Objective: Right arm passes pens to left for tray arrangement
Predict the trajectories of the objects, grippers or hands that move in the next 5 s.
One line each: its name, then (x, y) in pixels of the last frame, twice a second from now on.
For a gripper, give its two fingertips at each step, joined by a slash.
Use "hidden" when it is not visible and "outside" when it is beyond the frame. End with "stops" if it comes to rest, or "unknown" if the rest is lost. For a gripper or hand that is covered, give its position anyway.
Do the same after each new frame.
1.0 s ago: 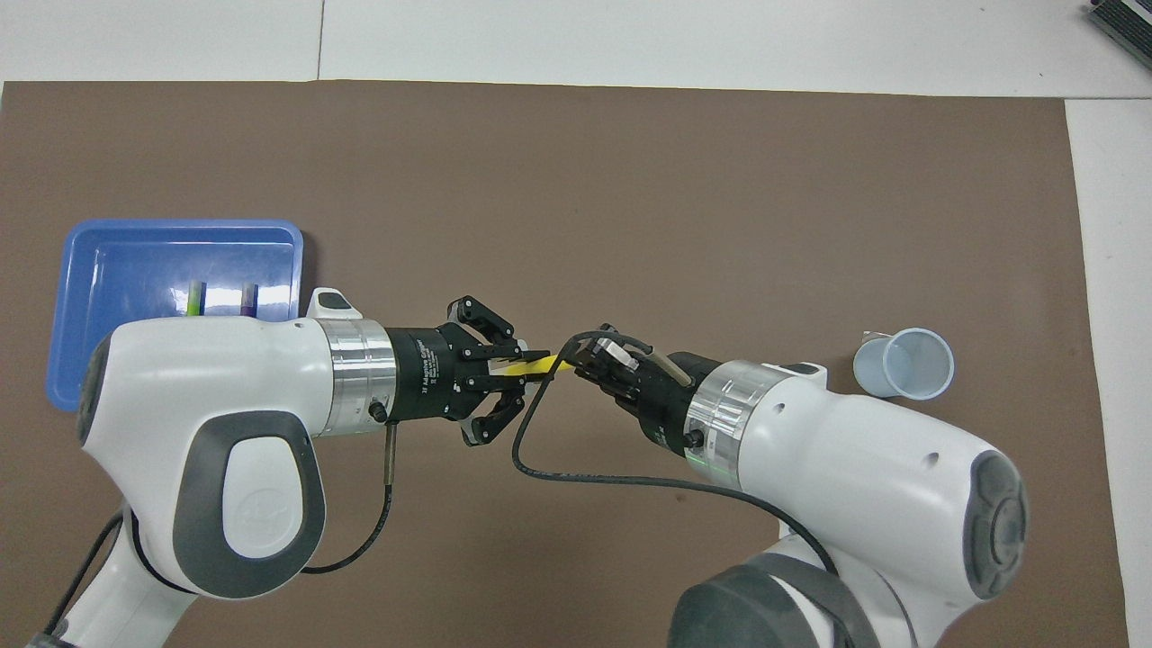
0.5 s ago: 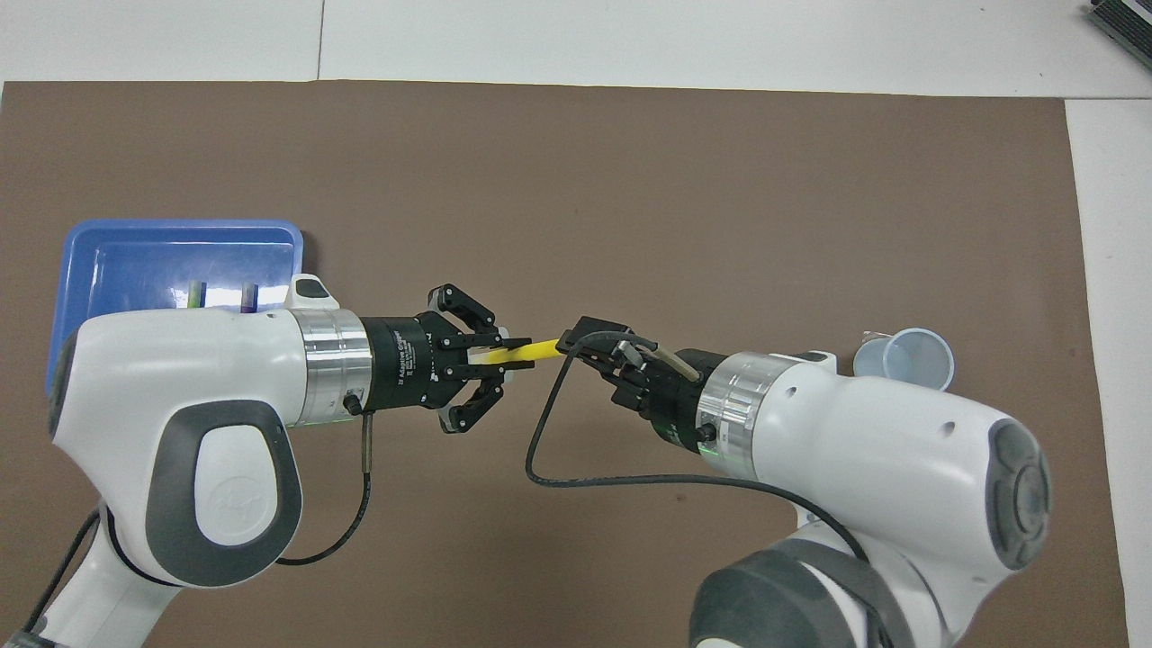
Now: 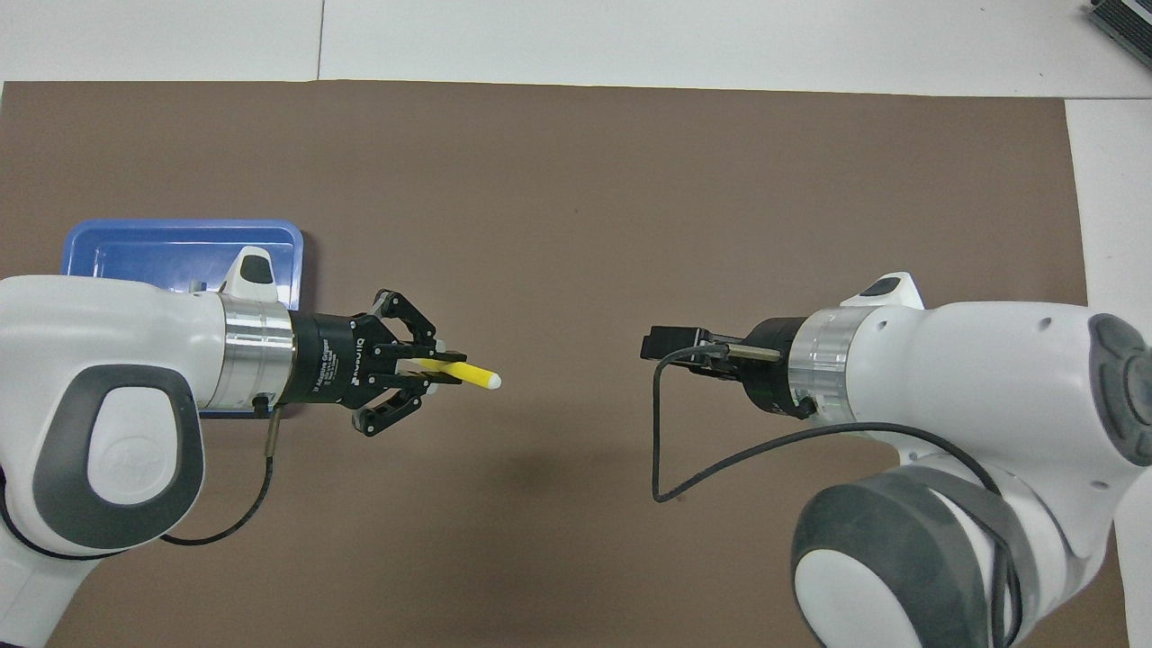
yellow pen: (455, 371) (329, 435) (186, 424) (155, 394) (142, 366) (139, 345) (145, 338) stops
robot's left gripper: (457, 357)/(453, 374) (330, 416)/(318, 425) (198, 425)/(183, 427) (149, 397)/(135, 397) (149, 370)/(136, 369) (145, 345)/(132, 345) (146, 337)/(119, 336) (153, 328)/(88, 328) (118, 295)/(43, 296) (130, 279)/(45, 287) (113, 288)/(20, 297)
robot's right gripper: (720, 368)/(649, 349) (823, 370)/(741, 374) (900, 319)/(817, 339) (920, 315)/(837, 334) (938, 309)/(854, 327) (953, 309)/(868, 324) (959, 307)/(874, 321) (962, 306)/(877, 320) (966, 305)/(880, 318) (998, 304)/(909, 315) (1051, 298)/(960, 303)

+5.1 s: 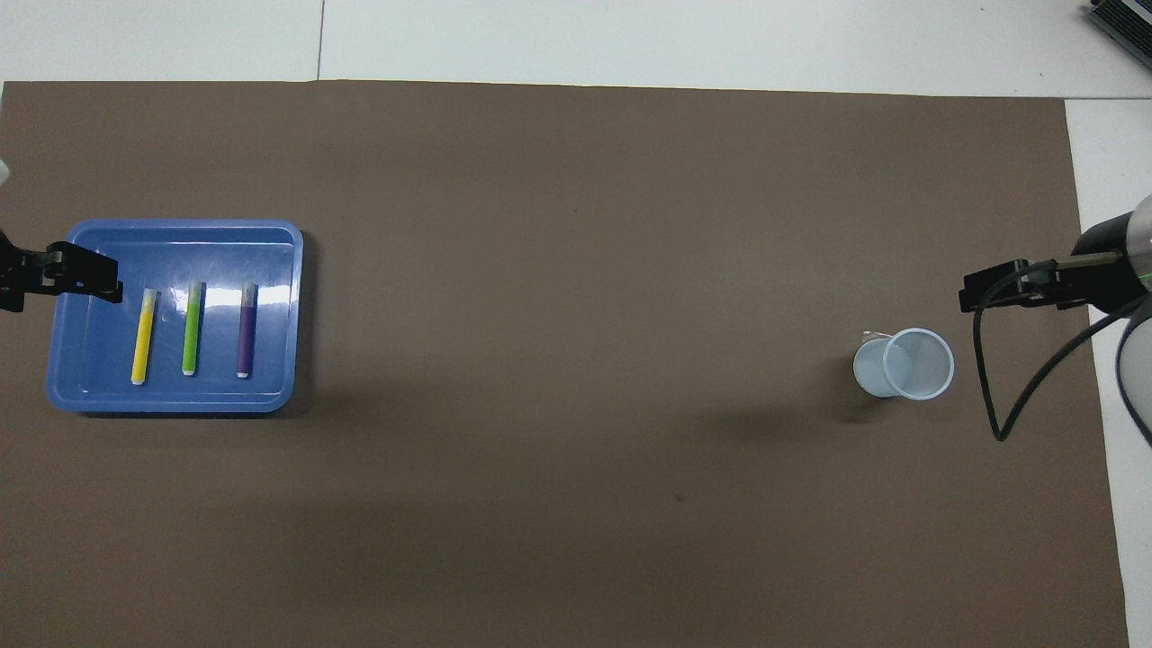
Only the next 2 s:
robot's left gripper: (110, 291)/(16, 300) (73, 315)/outside (80, 317)/outside (98, 316)/outside (98, 320)/outside

